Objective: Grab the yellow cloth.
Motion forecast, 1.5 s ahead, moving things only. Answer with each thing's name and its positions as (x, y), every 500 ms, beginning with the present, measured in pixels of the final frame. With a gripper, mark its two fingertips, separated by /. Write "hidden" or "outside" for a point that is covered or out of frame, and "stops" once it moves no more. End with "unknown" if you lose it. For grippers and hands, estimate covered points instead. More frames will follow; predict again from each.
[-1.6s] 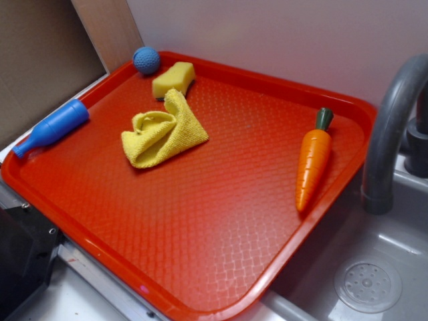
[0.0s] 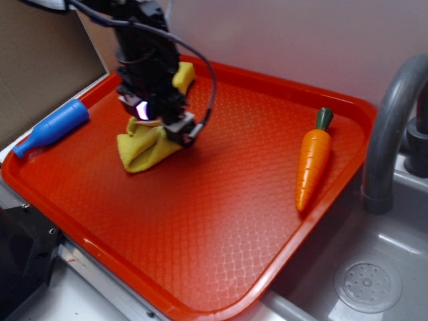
yellow cloth: (154, 137) (145, 142) (142, 139) (115, 75)
robot's right gripper: (152, 109)/(187, 127) (144, 118)/(169, 132) (148, 115)/(160, 122) (113, 35)/(123, 40)

